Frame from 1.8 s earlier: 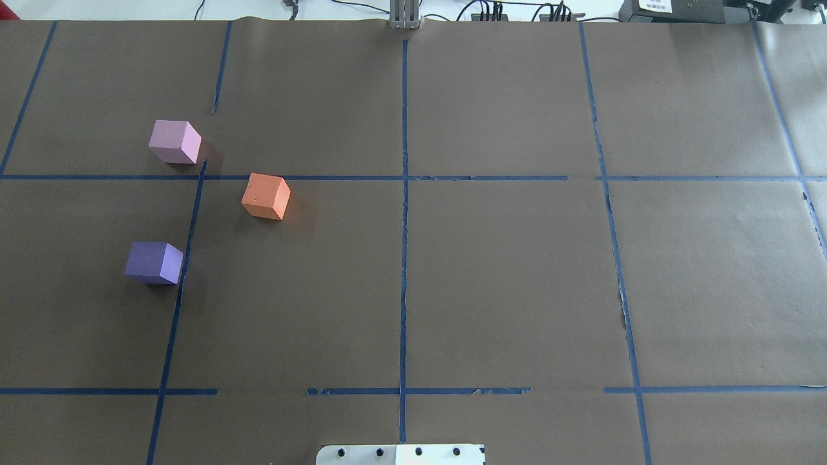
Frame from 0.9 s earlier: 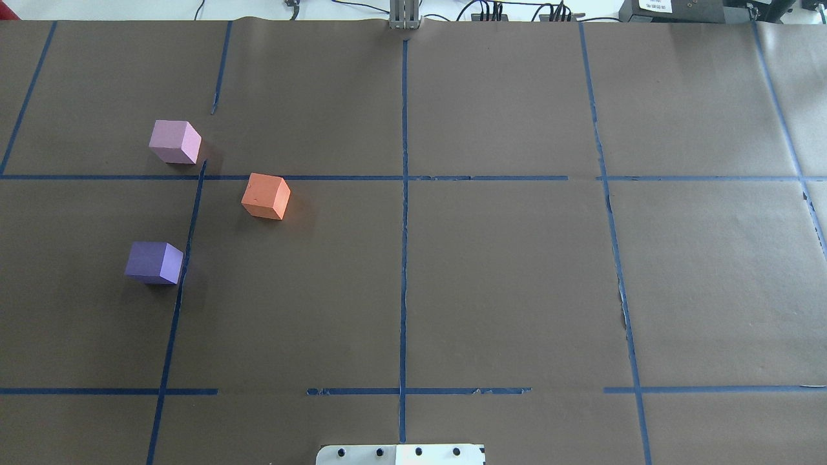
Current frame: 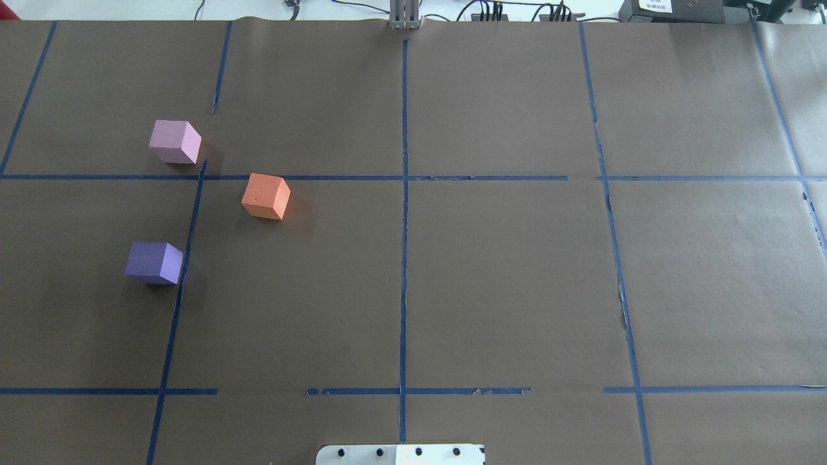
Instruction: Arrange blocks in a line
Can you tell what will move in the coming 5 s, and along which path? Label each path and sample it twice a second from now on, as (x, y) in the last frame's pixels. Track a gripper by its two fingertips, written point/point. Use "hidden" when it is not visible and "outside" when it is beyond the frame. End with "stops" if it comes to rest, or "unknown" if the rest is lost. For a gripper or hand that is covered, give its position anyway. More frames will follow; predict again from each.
orange block: (266, 196) (266, 196) (266, 196) (266, 196) (266, 196) (266, 196) (266, 196) (266, 196) (266, 194) (244, 176) (192, 163)
black robot gripper: outside outside (35, 142)/(0, 139) (154, 156)/(110, 151) (255, 171)/(205, 165) (289, 182)/(240, 176) (292, 193)/(242, 186) (291, 200)/(245, 193) (286, 199)/(248, 192) (265, 180)/(226, 174) (212, 166)/(172, 161)

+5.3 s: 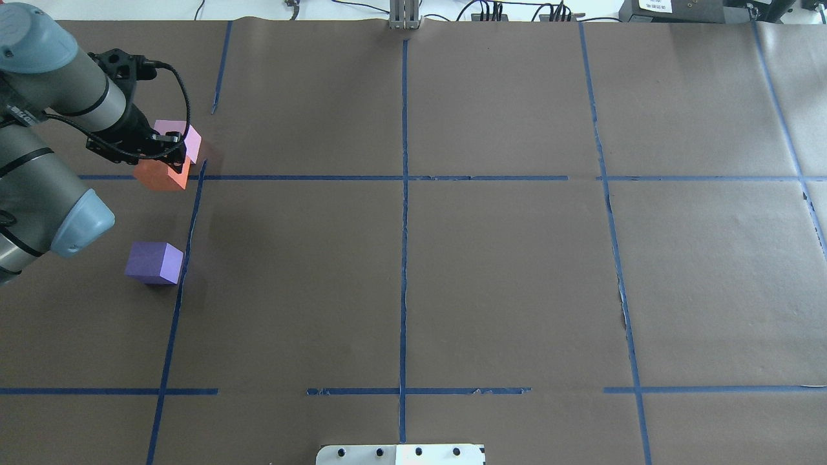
orange block: (163, 169) (150, 183) (155, 188) (163, 196) stops
black robot gripper: (182, 171)/(142, 168) (170, 184)/(130, 182) (174, 190)/(135, 187) (182, 198)/(143, 195) (185, 200)/(146, 198) (188, 201)/(143, 199) (192, 197)/(139, 195) (181, 175)/(128, 172) (155, 156)/(100, 153) (75, 139)/(18, 136) outside

